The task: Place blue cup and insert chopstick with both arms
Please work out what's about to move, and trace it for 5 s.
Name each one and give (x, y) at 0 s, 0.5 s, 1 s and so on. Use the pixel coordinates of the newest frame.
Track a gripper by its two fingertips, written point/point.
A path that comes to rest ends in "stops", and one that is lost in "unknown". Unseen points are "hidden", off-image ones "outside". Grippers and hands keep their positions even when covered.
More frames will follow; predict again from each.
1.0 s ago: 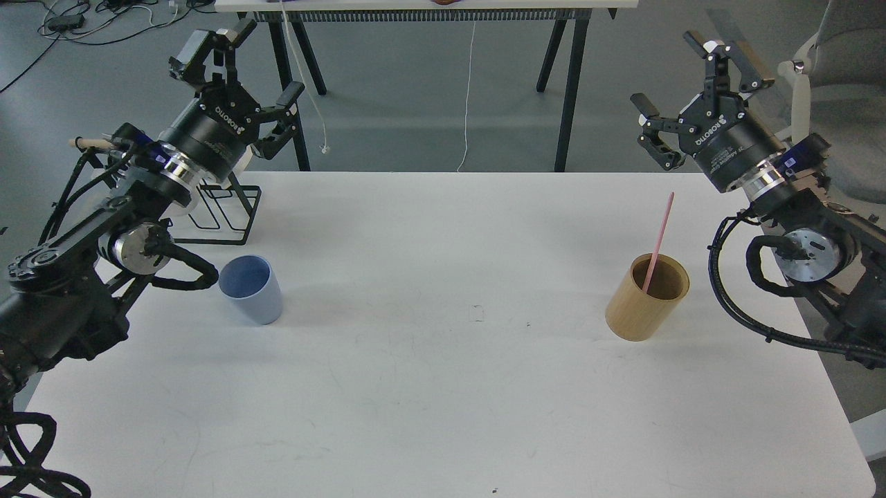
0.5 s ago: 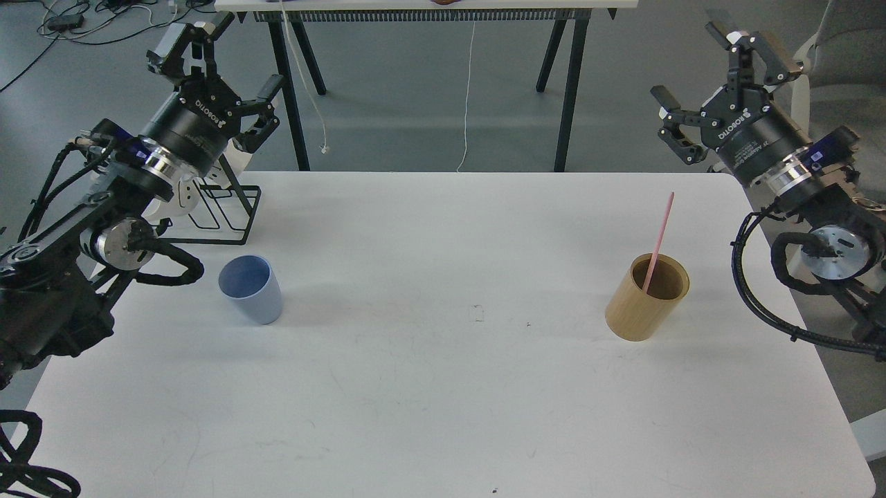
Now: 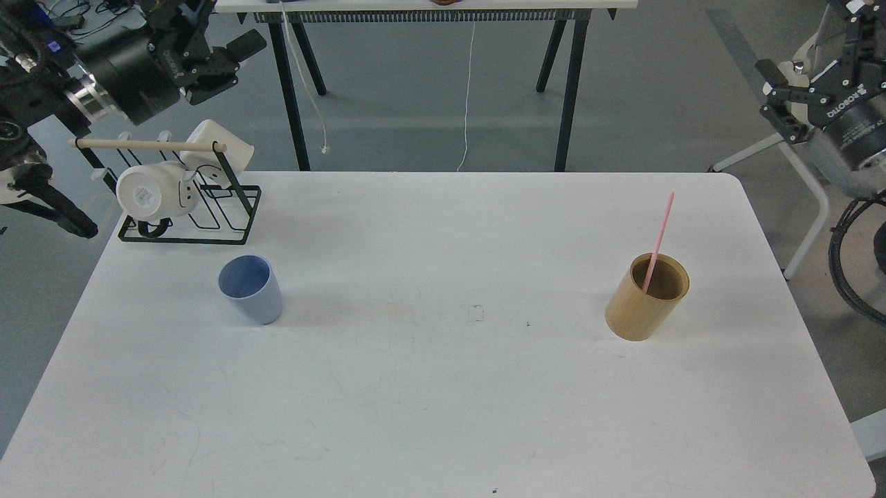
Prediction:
blue cup: (251, 289) (251, 289) (251, 289) (250, 289) (251, 283) (328, 228) (464, 273) (429, 259) (432, 271) (435, 280) (438, 281)
robot's left gripper: outside/(260, 42) (270, 218)/(226, 214) (229, 271)/(184, 265) (229, 276)/(196, 272) (218, 271)/(218, 271) (302, 211)/(302, 211) (446, 250)/(446, 250) (410, 236)/(410, 236) (416, 250)/(412, 247) (443, 262)/(409, 241) (465, 110)/(441, 143)
robot's right gripper: outside/(760, 50) outside/(787, 64) (848, 6)/(785, 69) (847, 18)/(785, 80) (846, 26)/(785, 87) (868, 19)/(804, 80) outside outside outside outside (765, 24)/(760, 74)

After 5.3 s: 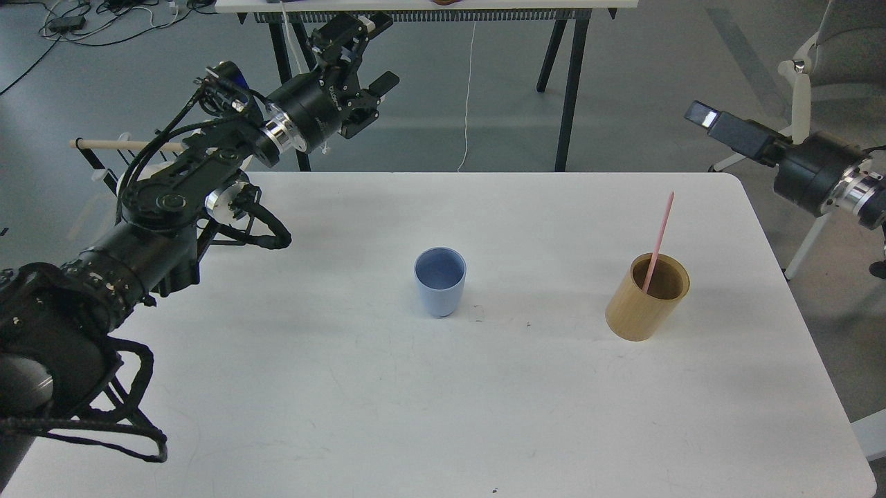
pink chopstick: (655, 259) (654, 259) (653, 259) (645, 257) (677, 173) (583, 123) (455, 161) (436, 205) (436, 230) (435, 243) (435, 243)
robot's left gripper: (381, 25)/(390, 81) (371, 44)/(382, 99) (363, 65)/(374, 117) (363, 67)/(373, 119) (362, 69)/(372, 121) (319, 119)/(329, 167) (295, 136)/(305, 183) (295, 140)/(305, 186) (295, 140)/(305, 186) (295, 139)/(305, 186) (293, 101)/(306, 151)
robot's right gripper: (685, 111)/(715, 121) (656, 190)/(688, 186) (636, 200)/(652, 199) (643, 199)/(644, 199) (691, 138)/(691, 138) outside (428, 101)/(428, 101) (431, 143)/(432, 143) (406, 181)/(435, 164) (421, 73)/(457, 76) (635, 26)/(604, 88)

